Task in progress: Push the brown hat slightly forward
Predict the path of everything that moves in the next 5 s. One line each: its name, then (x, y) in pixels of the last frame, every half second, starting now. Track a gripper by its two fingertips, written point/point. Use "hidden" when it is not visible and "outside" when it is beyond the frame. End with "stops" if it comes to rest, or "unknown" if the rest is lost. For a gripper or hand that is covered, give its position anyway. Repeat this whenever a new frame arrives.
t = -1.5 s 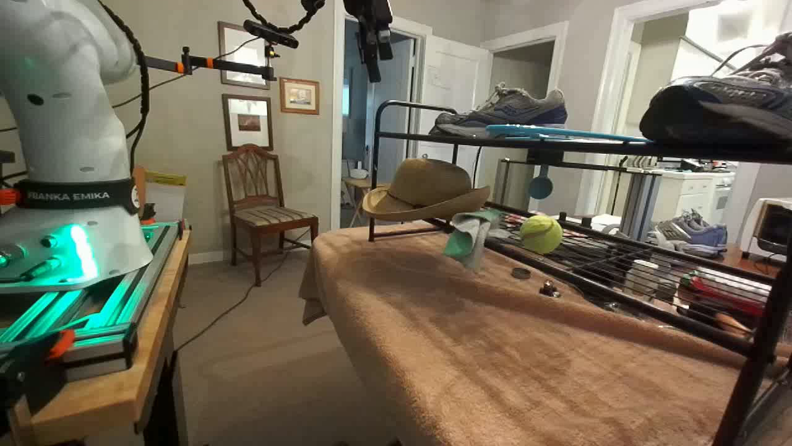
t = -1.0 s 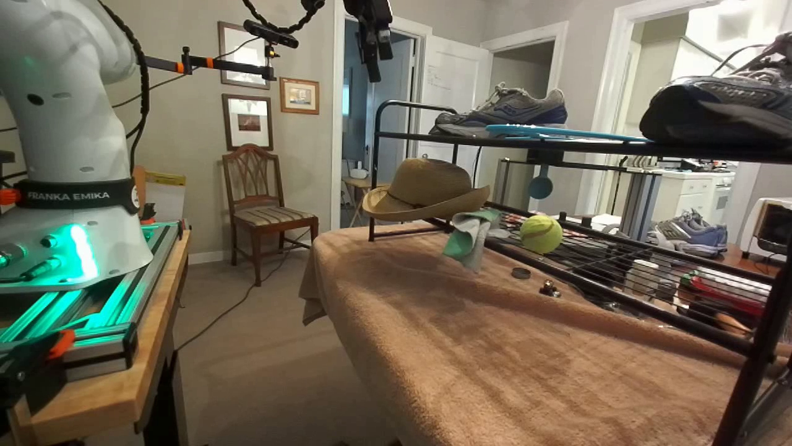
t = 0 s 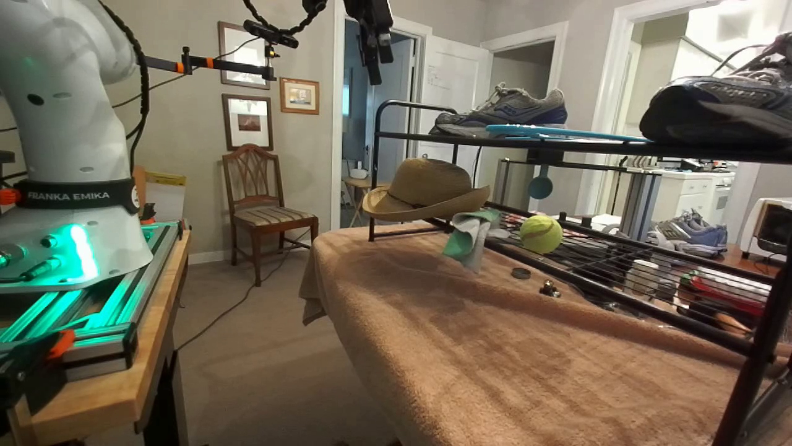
gripper: (388, 62)/(377, 83) (395, 109)/(379, 121) (385, 151)/(367, 153) (383, 168)/(378, 168) (402, 174)/(402, 174) (413, 176)/(413, 176) (429, 166)/(429, 166) (415, 193)/(415, 193) (390, 203)/(390, 203) (402, 192)/(402, 192) (421, 184)/(421, 184)

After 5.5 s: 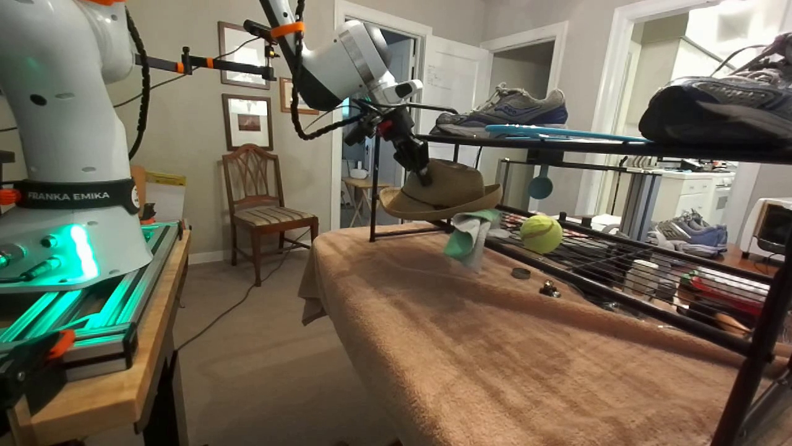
gripper: (427, 184)/(427, 184) (428, 183)/(428, 183) (435, 180)/(434, 180) (439, 183)/(439, 183) (439, 183)/(439, 183) (441, 193)/(441, 193) (448, 196)/(448, 196) (448, 195)/(448, 195) (453, 195)/(442, 195) (445, 189)/(424, 191) (437, 181)/(415, 183)

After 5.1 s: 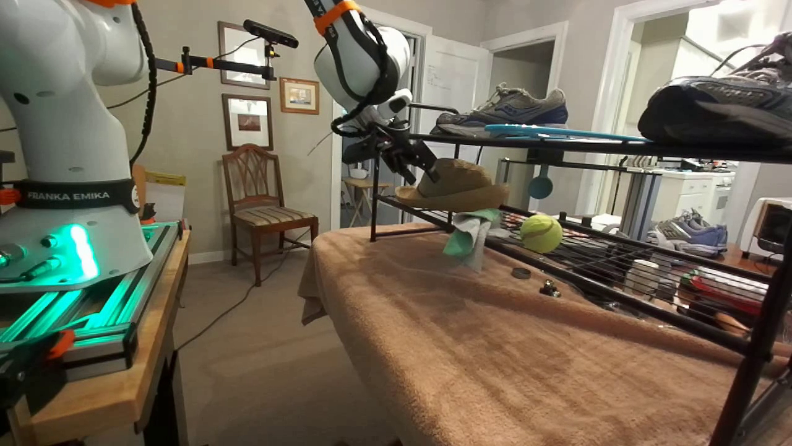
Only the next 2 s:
gripper: (436, 180)/(413, 183) (423, 181)/(399, 182) (381, 211)/(360, 206) (340, 239)/(326, 229) (341, 239)/(327, 229)

